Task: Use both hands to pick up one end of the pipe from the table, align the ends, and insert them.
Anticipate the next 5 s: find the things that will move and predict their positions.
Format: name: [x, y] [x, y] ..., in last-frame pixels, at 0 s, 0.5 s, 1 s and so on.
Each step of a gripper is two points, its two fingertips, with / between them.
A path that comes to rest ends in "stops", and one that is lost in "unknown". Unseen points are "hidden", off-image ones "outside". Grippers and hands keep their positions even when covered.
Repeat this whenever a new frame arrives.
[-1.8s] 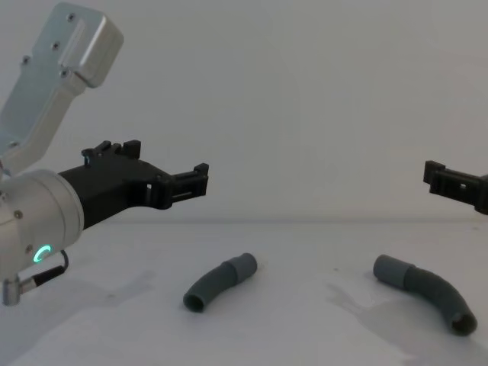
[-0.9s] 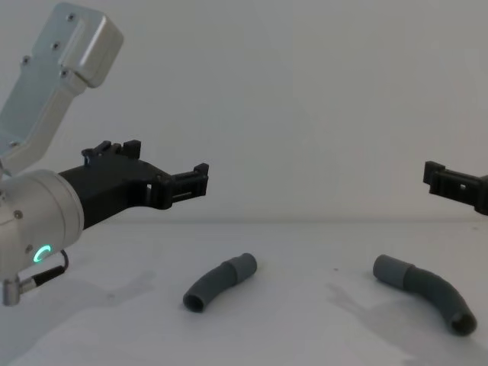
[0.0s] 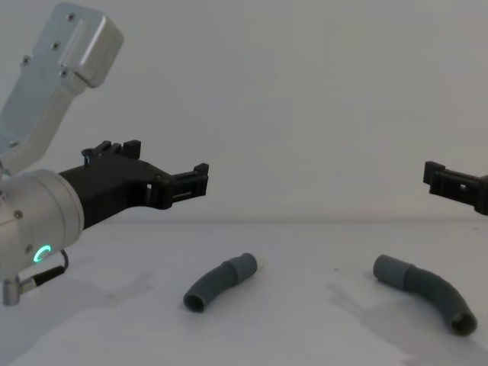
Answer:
left gripper: [203, 179]/[134, 153] [209, 196]/[143, 169] [216, 212]/[153, 184] [230, 225]/[166, 201] [244, 239]/[179, 218] [253, 251]/[189, 231] [258, 262]/[195, 242] [262, 269]/[200, 248] [265, 277]/[204, 255] [262, 281]/[206, 260] [257, 284]/[208, 265]

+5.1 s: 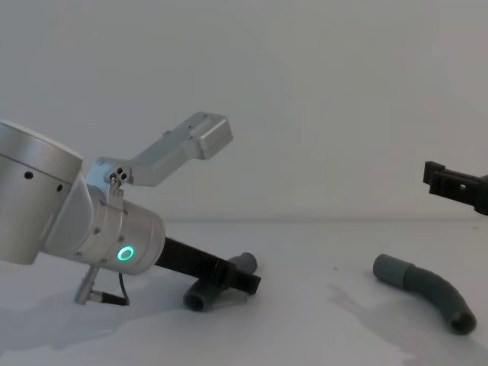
left gripper: [256, 285]/[209, 266] [242, 281]/[223, 271] stops
right gripper: [429, 176]/[486, 183] [429, 176]/[486, 183] [429, 176]/[486, 183] [431, 202]/[486, 204] [428, 236]/[480, 234] [419, 270]/[469, 263] [404, 277]/[450, 269] [398, 282]/[442, 272] [398, 284]/[440, 274] [398, 287]/[441, 276] [407, 287]/[437, 278]

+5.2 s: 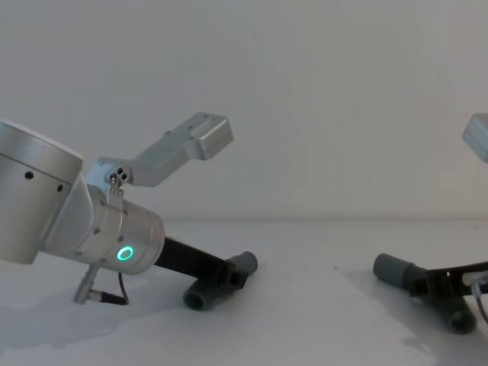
gray hose with white connector: [221, 281] [221, 281] [220, 272] [225, 241] [234, 216] [244, 220] [251, 225] [252, 232] [253, 236] [254, 238] [255, 240]
gray hose with socket end: [428, 288] [431, 287] [426, 276] [418, 250] [412, 229] [412, 228] [417, 238] [429, 258] [435, 269] [437, 272] [438, 274]
left gripper: [242, 281]/[223, 271] [242, 281]/[223, 271] [241, 273]/[223, 263] [246, 244]/[230, 233] [256, 221]/[241, 209] [265, 228]/[252, 214] [271, 234]/[258, 219] [270, 242]/[258, 224] [269, 247]/[258, 228] [270, 250]/[259, 230] [270, 252]/[260, 232]
right gripper: [412, 287]/[435, 279] [420, 286]/[433, 278] [416, 276]/[430, 268] [409, 250]/[424, 243] [402, 229]/[419, 222] [402, 228]/[419, 221] [408, 239]/[424, 230] [425, 262]/[439, 249] [434, 273]/[448, 260] [435, 276]/[449, 263] [436, 279]/[450, 265]

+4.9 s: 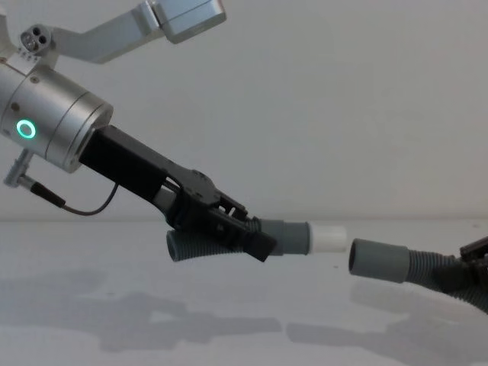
gray hose with white connector: [255, 239] [256, 243] [258, 246] [260, 249] [263, 250] [268, 256] [267, 259] [262, 255] [257, 250] [253, 246] [251, 249]
gray hose with socket end: [438, 274] [438, 274] [438, 273] [438, 272] [440, 275] [440, 275] [439, 273] [435, 268] [430, 263] stops
left gripper: [270, 252]/[259, 231] [272, 254]/[261, 234] [273, 257]/[262, 237] [275, 260]/[264, 239] [278, 261]/[266, 240] [283, 266]/[270, 246] [282, 269]/[269, 248] [277, 266]/[265, 245] [272, 261]/[260, 240] [269, 258]/[257, 237] [265, 261]/[254, 239]
right gripper: [436, 279]/[450, 265] [436, 278]/[450, 265] [437, 278]/[450, 264] [437, 277]/[451, 263] [438, 279]/[451, 266] [436, 280]/[450, 266] [436, 277]/[449, 264] [431, 273]/[445, 260] [425, 268]/[440, 256] stops

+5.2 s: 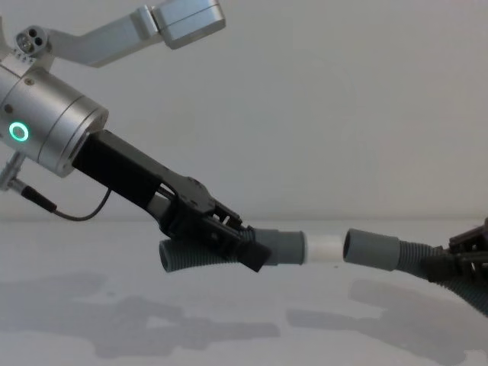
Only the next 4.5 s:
gray hose with white connector: [250, 250] [245, 248] [242, 244] [244, 244] [248, 246] [252, 249] [255, 251] [257, 252] stops
gray hose with socket end: [429, 265] [438, 266] [445, 269] [443, 271] [437, 272] [431, 273] [427, 272] [424, 271] stops
left gripper: [264, 262]/[253, 240] [259, 260]/[248, 238] [256, 256]/[245, 235] [258, 256]/[247, 235] [262, 258]/[251, 237] [266, 260]/[255, 239] [268, 262]/[258, 240] [270, 263]/[260, 241] stops
right gripper: [424, 269]/[438, 256] [432, 270]/[446, 257] [438, 273]/[452, 260] [437, 276]/[451, 262] [432, 277]/[446, 264] [427, 279]/[441, 265] [423, 278]/[436, 264] [420, 277]/[434, 263] stops

